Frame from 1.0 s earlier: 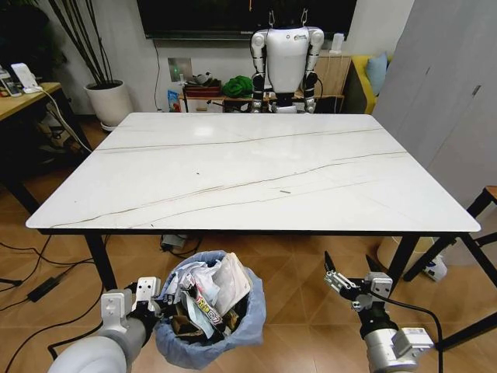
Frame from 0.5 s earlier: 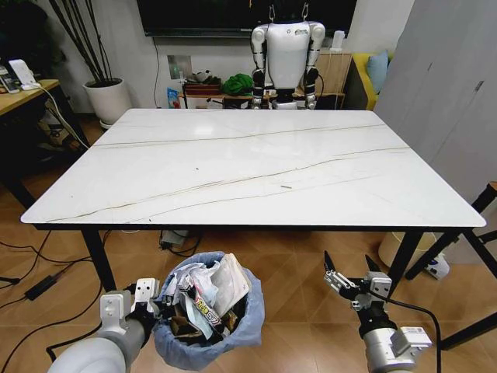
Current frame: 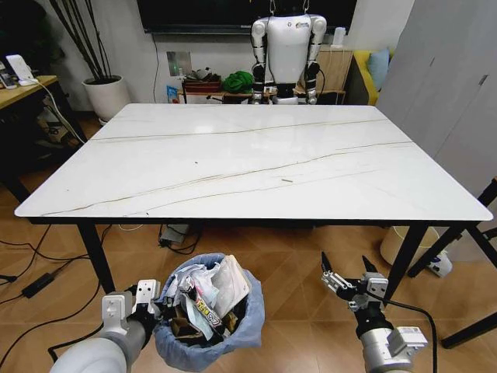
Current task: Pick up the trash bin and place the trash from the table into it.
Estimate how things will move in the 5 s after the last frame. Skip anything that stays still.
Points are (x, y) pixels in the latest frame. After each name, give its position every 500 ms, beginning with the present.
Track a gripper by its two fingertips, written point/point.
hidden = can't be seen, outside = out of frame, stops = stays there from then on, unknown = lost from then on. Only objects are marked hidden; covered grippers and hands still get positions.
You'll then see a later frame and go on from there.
trash bin with blue liner: (209, 312) (208, 313) (207, 314) (206, 314) (205, 313) (205, 312) (206, 312) (206, 313) (206, 314) (202, 316) (196, 319)
robot's left gripper: (173, 294)/(173, 294) (173, 294)/(173, 294) (170, 295)/(171, 295) (170, 296)/(170, 296) (170, 295)/(170, 295) (171, 294)/(172, 294) (171, 293)/(171, 293) (171, 294)/(171, 294) (171, 295)/(171, 295) (171, 295)/(172, 295) (162, 300)/(163, 300)

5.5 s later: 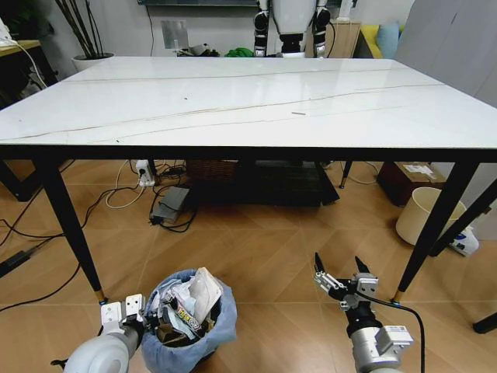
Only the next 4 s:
trash bin with blue liner: (189, 322) (188, 325) (187, 328) (186, 329) (182, 330) stops
robot's left gripper: (155, 312)/(155, 312) (155, 313)/(155, 313) (156, 317)/(156, 317) (154, 319)/(155, 319) (146, 320)/(163, 316) (136, 321)/(167, 316) (135, 301)/(170, 300) (136, 247)/(174, 255) (103, 252)/(143, 258)
robot's right gripper: (353, 257)/(319, 255) (353, 255)/(319, 253) (356, 255)/(322, 252) (357, 254)/(323, 251) (361, 252)/(326, 249) (364, 250)/(329, 247) (364, 248)/(329, 244) (364, 251)/(329, 247) (374, 249)/(339, 242)

